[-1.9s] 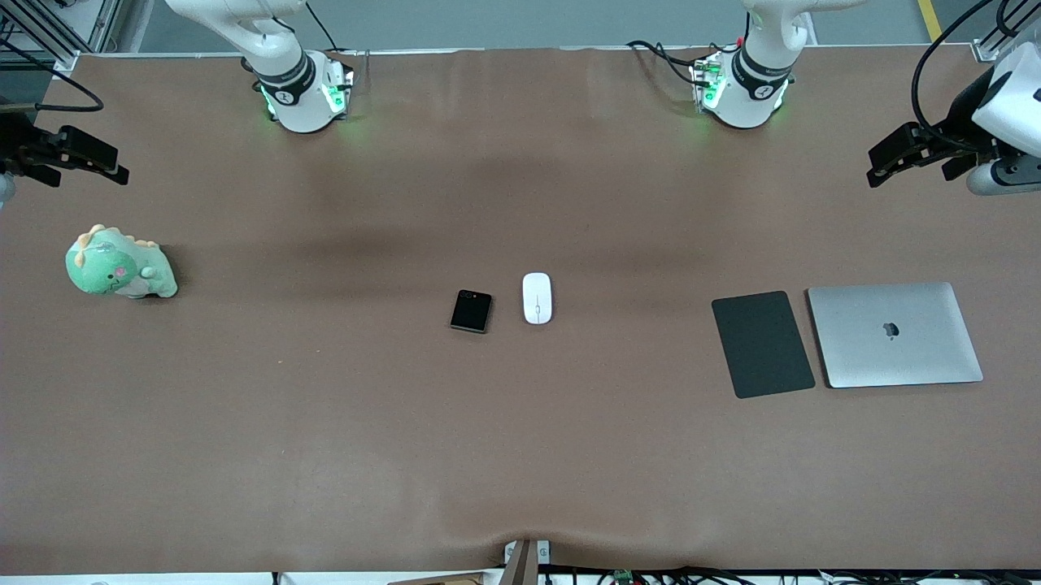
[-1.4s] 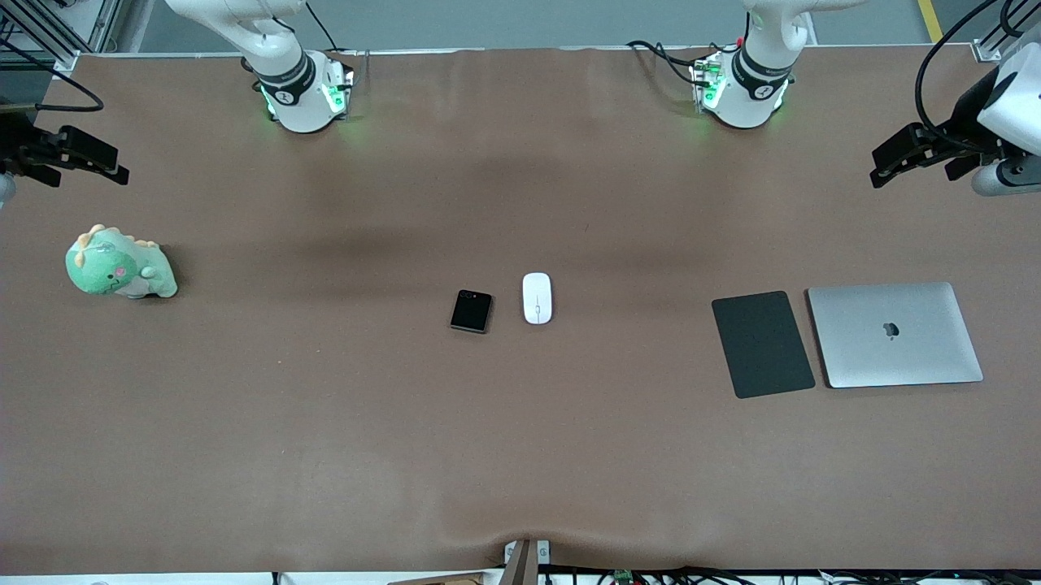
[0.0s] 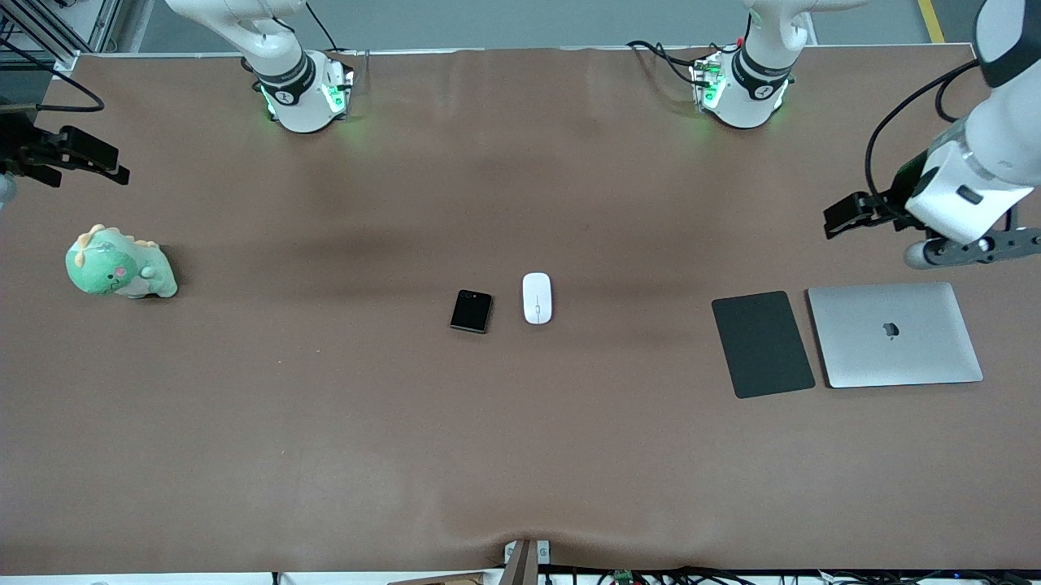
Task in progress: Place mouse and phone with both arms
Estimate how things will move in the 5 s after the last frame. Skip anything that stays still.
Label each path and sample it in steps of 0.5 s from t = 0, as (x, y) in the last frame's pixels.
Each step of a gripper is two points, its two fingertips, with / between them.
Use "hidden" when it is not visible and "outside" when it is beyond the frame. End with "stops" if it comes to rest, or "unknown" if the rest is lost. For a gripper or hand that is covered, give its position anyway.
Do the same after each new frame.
robot's left gripper: (830, 232)/(893, 225) (791, 253)/(852, 248) (732, 272)/(790, 269) (654, 297)/(707, 295) (579, 300)/(626, 293) (531, 299)/(573, 290) (523, 304)/(562, 296) (519, 300)/(555, 293) (520, 299)/(552, 294) (522, 302)/(549, 299) (543, 327)/(571, 323)
robot's right gripper: (63, 181)/(126, 179) (64, 181)/(126, 179) (64, 181)/(126, 179) (64, 181)/(126, 179) (64, 181)/(126, 179) (64, 181)/(126, 179) (64, 181)/(126, 179) (61, 185)/(125, 182) (90, 212)/(152, 208) (130, 250)/(186, 246) (154, 283)/(209, 278)

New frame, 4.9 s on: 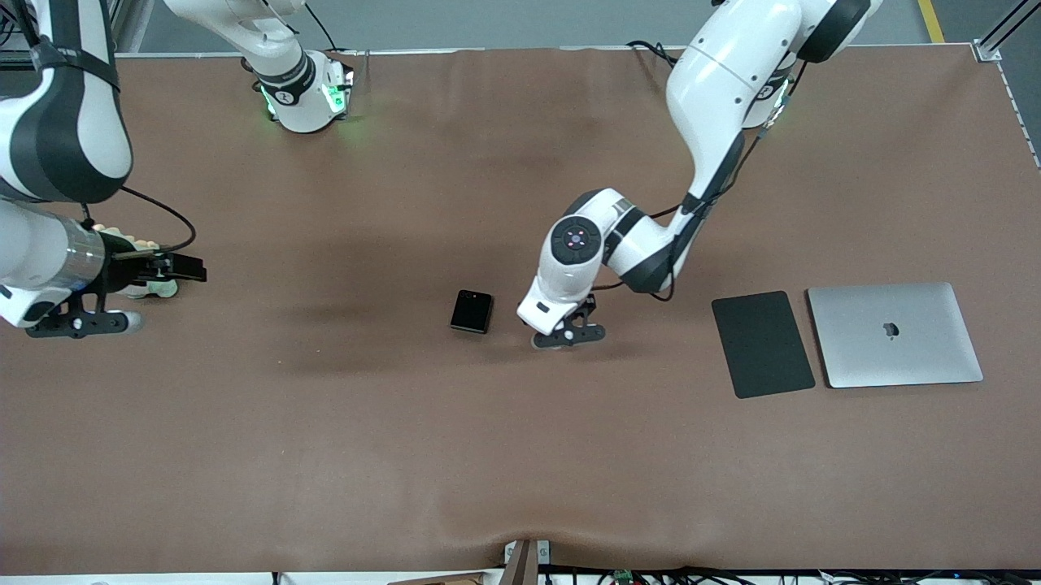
small black phone: (472, 310) (472, 310) (472, 310) (472, 310) (472, 310) (472, 310) (472, 310) (472, 310) (462, 311) (416, 313) (354, 312)
robot's left gripper: (538, 324)/(566, 320) (593, 338)/(623, 333) (686, 357)/(716, 351) (738, 356)/(767, 352) (761, 356)/(788, 353) (753, 353)/(781, 351) (750, 353)/(777, 351) (750, 358)/(792, 355) (803, 348)/(856, 343) (862, 283)/(928, 274) (871, 226)/(941, 218)
robot's right gripper: (149, 281)/(204, 276) (217, 302)/(269, 299) (298, 307)/(348, 308) (358, 316)/(406, 319) (402, 328)/(446, 333) (428, 327)/(470, 331) (447, 317)/(488, 324) (457, 312)/(492, 319) (451, 311)/(484, 318) (402, 312)/(437, 320) (329, 313)/(366, 319)

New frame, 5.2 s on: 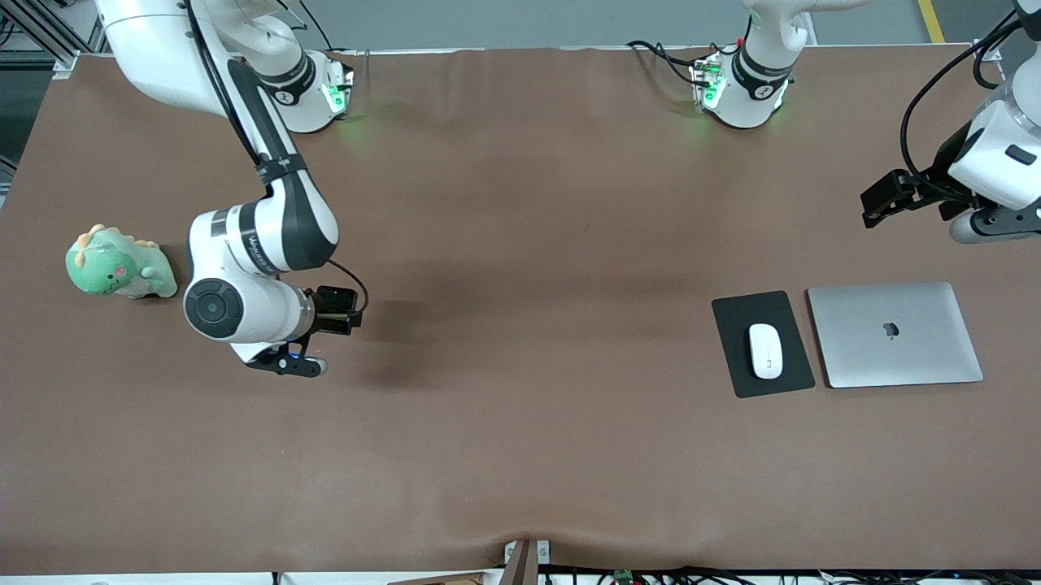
small black phone: (335, 310) (300, 309) (269, 307) (247, 297) (245, 294) stops
robot's left gripper: (868, 222)/(939, 215) (862, 217)/(932, 212) (875, 207)/(945, 202) (878, 200)/(948, 195) (877, 200)/(948, 194) (877, 200)/(948, 194) (874, 199)/(944, 194) (874, 199)/(944, 194) (875, 198)/(945, 193) (877, 190)/(948, 185) (877, 190)/(947, 185)
robot's right gripper: (317, 312)/(354, 317) (283, 311)/(320, 315) (252, 312)/(287, 313) (228, 302)/(262, 300) (228, 300)/(260, 295) (220, 297)/(251, 292) (220, 294)/(255, 291) (197, 312)/(239, 307) (173, 342)/(220, 333) (110, 342)/(166, 330) (51, 303)/(116, 290)

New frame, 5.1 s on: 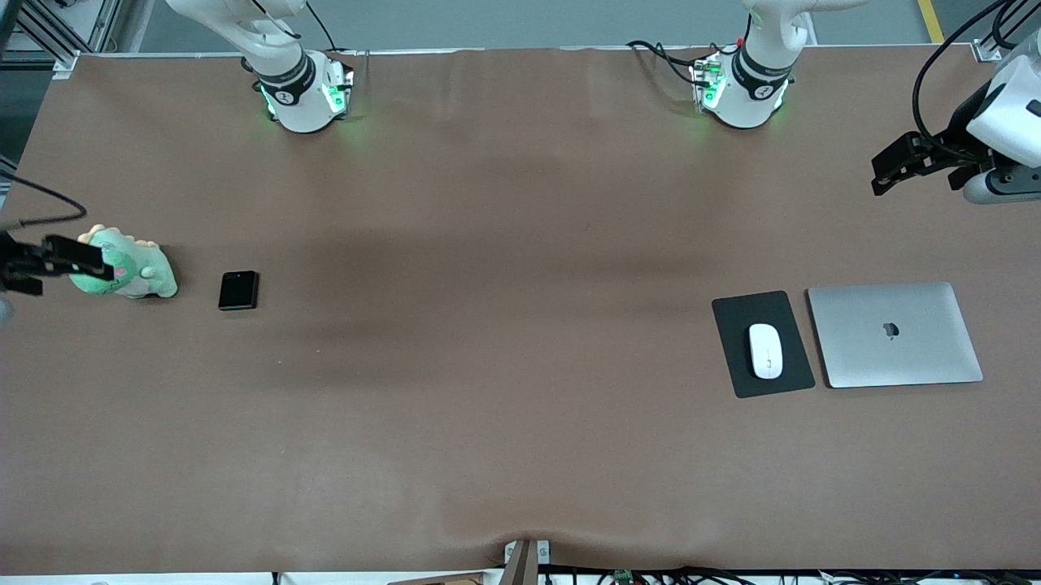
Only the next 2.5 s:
robot's right gripper: (43, 288)/(110, 274) (19, 221)/(88, 206) (30, 193)/(98, 178) (37, 186)/(104, 173) stops

